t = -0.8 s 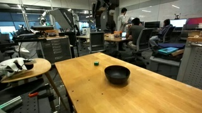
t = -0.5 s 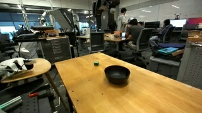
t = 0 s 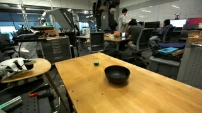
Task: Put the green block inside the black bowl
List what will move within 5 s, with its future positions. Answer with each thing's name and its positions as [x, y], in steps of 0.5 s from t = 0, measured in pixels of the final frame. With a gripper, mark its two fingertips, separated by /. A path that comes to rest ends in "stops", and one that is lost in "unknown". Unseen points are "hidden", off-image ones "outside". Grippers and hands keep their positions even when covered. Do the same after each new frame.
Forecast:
gripper: [112, 21]/[100, 26] [110, 24]/[100, 27] [106, 34]/[103, 34] [103, 44]/[104, 43] [102, 50]/[104, 47] [101, 53]/[102, 50] [99, 57]/[100, 54] [98, 61]/[98, 58] [97, 63]/[97, 60] [96, 66]/[96, 63] [96, 65]/[96, 64]

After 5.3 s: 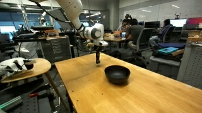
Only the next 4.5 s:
green block: [98, 62] [104, 57] [110, 55] [115, 57] [120, 58] [120, 63] [117, 69] [117, 78] stops
gripper: [98, 63]/[98, 62] [104, 58]/[104, 57] [111, 56]/[111, 55] [118, 55]/[118, 54] [121, 60]/[122, 58] [118, 66]/[119, 64] [116, 71]/[117, 69] [115, 72]/[117, 68] [118, 66]/[120, 61] [120, 56]/[119, 53]

